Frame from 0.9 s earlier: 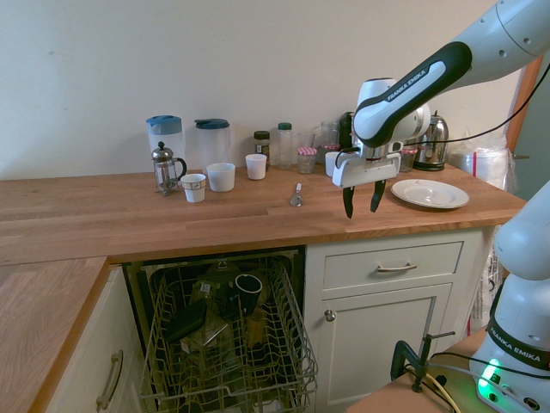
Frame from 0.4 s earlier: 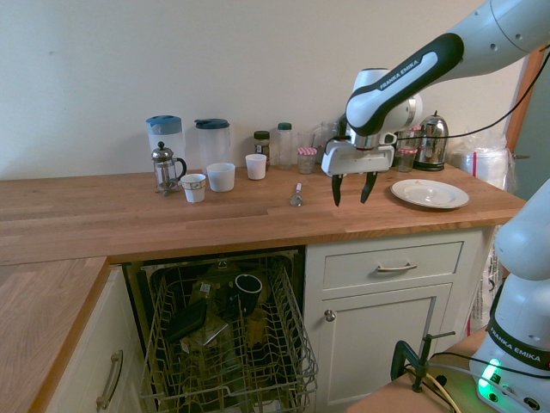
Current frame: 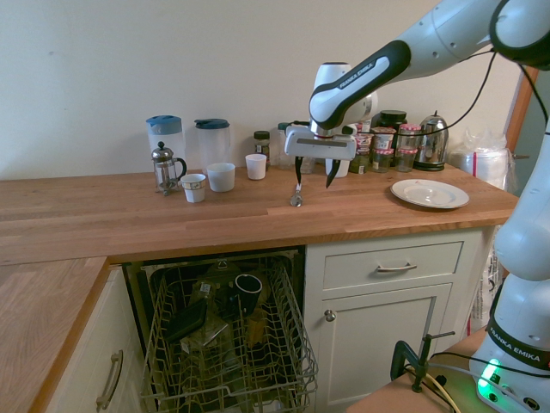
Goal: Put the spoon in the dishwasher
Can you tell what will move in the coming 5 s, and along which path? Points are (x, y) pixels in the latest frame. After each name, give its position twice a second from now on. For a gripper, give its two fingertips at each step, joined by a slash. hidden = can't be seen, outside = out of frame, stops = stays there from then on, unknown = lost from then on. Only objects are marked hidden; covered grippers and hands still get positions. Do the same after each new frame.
metal spoon: (297, 195) (297, 195) (297, 195) (297, 196) (297, 196) (295, 197) (290, 200) (285, 204) (279, 232) (272, 282) (269, 313)
robot gripper: (300, 185)/(327, 188) (282, 186)/(307, 189) (283, 194)/(306, 198) (287, 195)/(303, 198) (291, 196)/(301, 197) (293, 197)/(298, 197) (287, 198)/(292, 199) (281, 200)/(286, 201) (275, 229)/(280, 229) (267, 282)/(274, 281) (265, 313)/(272, 312)

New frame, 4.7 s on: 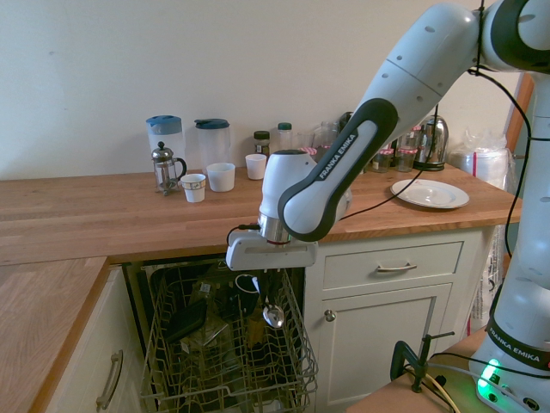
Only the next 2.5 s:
metal spoon: (268, 305) (269, 319) (268, 339) (266, 356) (263, 363) (258, 373)
robot gripper: (264, 306)/(272, 305) (266, 319)/(273, 318) (264, 339)/(271, 338) (262, 354)/(269, 353) (260, 354)/(271, 353) (254, 353)/(274, 350)

